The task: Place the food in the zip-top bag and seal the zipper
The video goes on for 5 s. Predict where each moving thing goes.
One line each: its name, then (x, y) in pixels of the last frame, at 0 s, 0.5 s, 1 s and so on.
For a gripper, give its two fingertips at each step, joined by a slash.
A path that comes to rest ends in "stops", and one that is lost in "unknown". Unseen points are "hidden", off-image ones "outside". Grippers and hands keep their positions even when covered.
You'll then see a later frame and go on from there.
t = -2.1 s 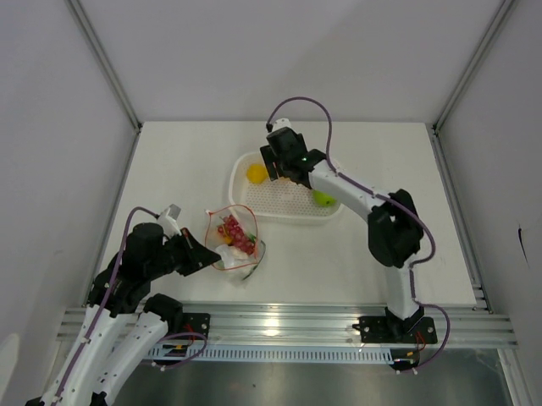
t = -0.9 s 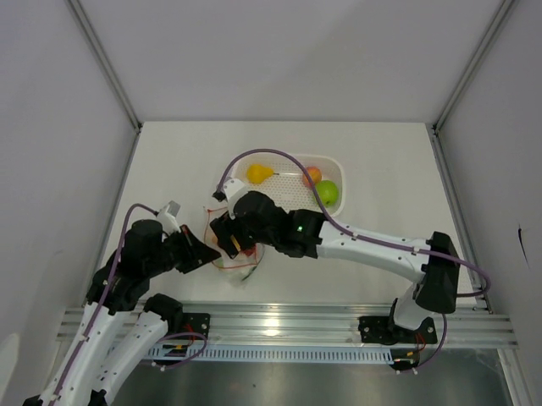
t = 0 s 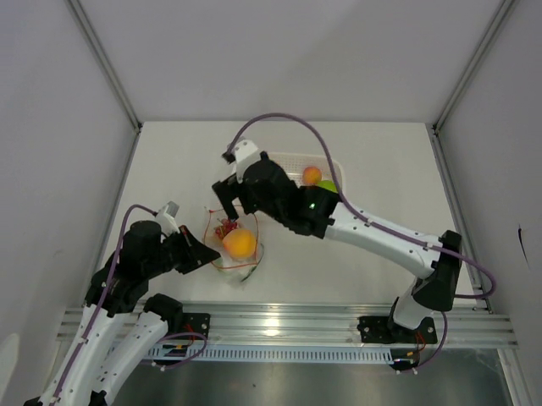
yellow pear: hidden (258, 173) (258, 173) (258, 174) (256, 175) (255, 176) (257, 174) (270, 168) (255, 186) (234, 219) (225, 240)
robot's right gripper: (224, 199)/(253, 179) (260, 145)/(289, 137) (250, 170)/(274, 164) (247, 178)/(268, 173) (245, 179)/(265, 173) (250, 174)/(260, 171) (257, 173)/(262, 171) (273, 165)/(279, 164) (258, 173)/(264, 170) (237, 225)/(240, 220) (229, 232)/(231, 229)

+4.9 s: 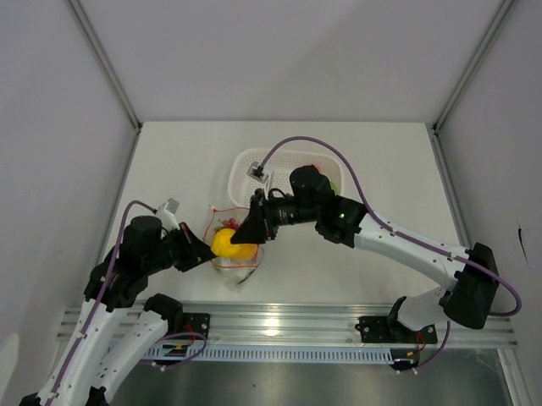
yellow pear: (226, 243) (221, 233) (221, 231) (214, 235) (216, 236) stops
green apple: (325, 191) (325, 191) (325, 191) (325, 191) (324, 193) (324, 193) (324, 193) (323, 194) (320, 194) hidden (265, 206)
robot's right gripper: (232, 238)/(234, 235) (226, 228)/(229, 226) (225, 227)/(228, 225) (212, 233)/(228, 221) (244, 193)/(268, 179) (303, 179)/(331, 175) (308, 186)/(334, 181) (310, 192)/(336, 185) (310, 195)/(331, 188) (289, 173)/(313, 166) (253, 214)/(272, 197)

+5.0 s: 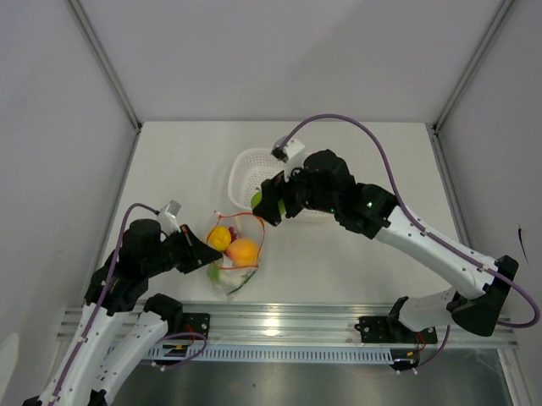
clear zip-top bag with orange zipper: (235, 250) (234, 252) (232, 256) (233, 256) (233, 256) (233, 256) (233, 256) (233, 256) (232, 256) (232, 254) (231, 229)
large orange fruit: (242, 252) (242, 253) (242, 255) (242, 255) (242, 256) (242, 257) (242, 257) (242, 257) (242, 258) (241, 257) (232, 239)
green apple: (268, 202) (242, 243) (232, 235) (234, 233) (236, 232) (241, 231) (243, 231) (242, 231) (241, 232) (238, 230) (209, 220)
red grapes: (233, 237) hidden hidden hidden hidden hidden hidden hidden hidden hidden (238, 222)
robot's right gripper: (256, 209)/(275, 193) (233, 251)/(248, 233) (217, 244)/(237, 226) (219, 241)/(241, 223) (232, 222)/(256, 206) (251, 218)/(274, 206) (264, 223)/(286, 213) (265, 229)/(281, 224) (255, 234)/(269, 231) (254, 232)/(254, 232) (242, 207)/(242, 207)

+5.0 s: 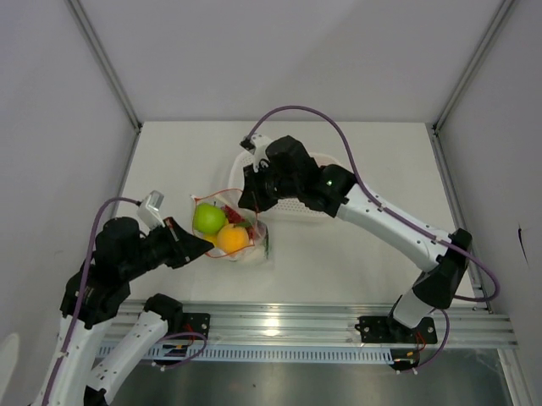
clear zip-top bag with orange zipper: (231, 228) (232, 235) (238, 239) (234, 243) stops
large orange fruit: (232, 239) (236, 247) (241, 250) (236, 257) (234, 259) (235, 259) (234, 261) (235, 261) (235, 261) (236, 261) (238, 258)
yellow pear: (209, 241) (215, 251) hidden hidden hidden hidden hidden hidden hidden hidden hidden
green apple: (209, 219) (212, 230) (222, 231) (216, 236) (215, 237) (216, 237) (215, 239) (216, 239) (216, 239) (216, 238) (218, 235)
small peach: hidden (312, 175) (312, 175) (312, 175) (312, 175) (312, 175) (310, 175) (305, 173) (301, 172) (260, 190) (233, 232)
red grapes: (238, 222) (238, 229) (248, 233) (241, 237) (240, 239) (241, 239) (241, 244) (241, 244) (241, 244) (241, 244) hidden
robot's left gripper: (213, 244)/(213, 244) (215, 246)/(215, 246) (220, 262)/(220, 262) (217, 253)/(217, 253) (218, 255)/(218, 255) (218, 255)/(218, 255) (220, 257)/(220, 257) (222, 257)/(222, 257) stops
robot's right gripper: (240, 203)/(240, 203) (245, 212)/(245, 212) (246, 220)/(246, 220) (235, 215)/(251, 205) (281, 153)/(311, 148) (297, 165)/(324, 167) (298, 168)/(322, 172) (303, 170)/(316, 172) (300, 166)/(315, 168) (249, 179)/(265, 172) (220, 230)/(232, 216)

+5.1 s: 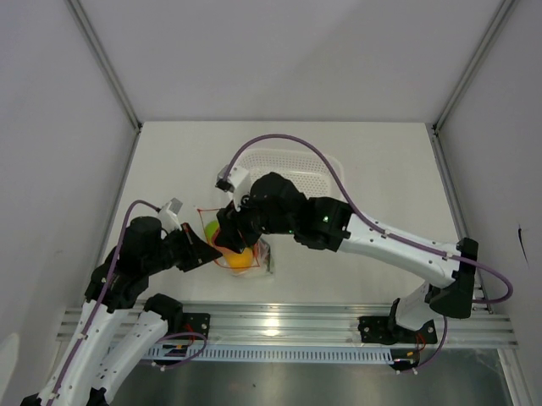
clear zip-top bag with orange zipper: (236, 244) (236, 244) (236, 244) (236, 244) (236, 244) (240, 245) (246, 264) (228, 262) (239, 266) (247, 269) (247, 269)
large orange fruit: (238, 257) (238, 257) (238, 257) (238, 257) (238, 258) (238, 260) (230, 261) (228, 265) (233, 269) (239, 272) (239, 272)
yellow pear: hidden hidden hidden hidden (222, 251) (227, 250) (271, 269) hidden hidden hidden hidden
green apple: (218, 234) (218, 235) (218, 236) (217, 236) (217, 235) (227, 231) (244, 242) (235, 233) (243, 240) (252, 248) (252, 248)
small peach: (228, 239) (234, 235) (238, 234) (240, 235) (240, 235) (247, 239) (243, 257) (238, 256) (251, 270) (260, 285) (260, 285)
red grapes: hidden hidden hidden hidden hidden (257, 253) (264, 272) hidden hidden (258, 266) (258, 266)
robot's left gripper: (221, 253)/(221, 253) (221, 253)/(221, 253) (220, 254)/(220, 254) (220, 255)/(220, 255) (219, 256)/(219, 256) (218, 246)/(218, 246) (233, 235)/(233, 235) (233, 246)/(233, 246) (238, 251)/(238, 251) stops
robot's right gripper: (218, 238)/(229, 224) (226, 239)/(238, 226) (218, 221)/(242, 199) (230, 213)/(250, 196) (242, 217)/(242, 216) (255, 230)/(255, 230) (242, 255)/(242, 255) (234, 246)/(236, 245) (232, 248)/(232, 248) (267, 213)/(281, 207) (279, 220)/(299, 217)

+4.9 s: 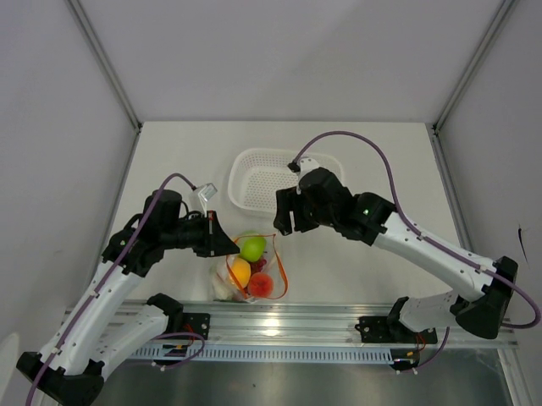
clear zip-top bag with orange zipper: (247, 269) (247, 269) (247, 271) (246, 271) (246, 271) (246, 268) (246, 266) (244, 271) (248, 278) stops
green apple: (252, 248) (252, 248) (252, 251) (252, 251) (251, 252) (249, 248) (248, 246) (253, 252) (265, 265) (274, 271) (273, 266)
small peach: (260, 285) (260, 285) (259, 288) (258, 289) (257, 289) (260, 282) (261, 280) (252, 287) (246, 295) (243, 297) (242, 292)
red grapes: (258, 266) (258, 266) (258, 269) (257, 270) (257, 270) (255, 266) (254, 264) (252, 271) (261, 284) (271, 290) (271, 287)
robot's left gripper: (239, 250)/(239, 250) (239, 250)/(239, 250) (239, 250)/(239, 250) (238, 251)/(238, 251) (237, 251)/(237, 251) (237, 251)/(237, 251) (237, 252)/(237, 252) (239, 252)/(239, 252) (251, 263)/(251, 263) (250, 262)/(253, 264) (245, 253)/(257, 267)
robot's right gripper: (276, 222)/(298, 216) (267, 219)/(285, 223) (256, 232)/(272, 237) (277, 228)/(298, 227) (266, 257)/(281, 242) (269, 250)/(281, 240) (274, 249)/(277, 247) (271, 262)/(271, 262) (254, 260)/(254, 260) (253, 259)/(253, 259) (259, 253)/(259, 253)

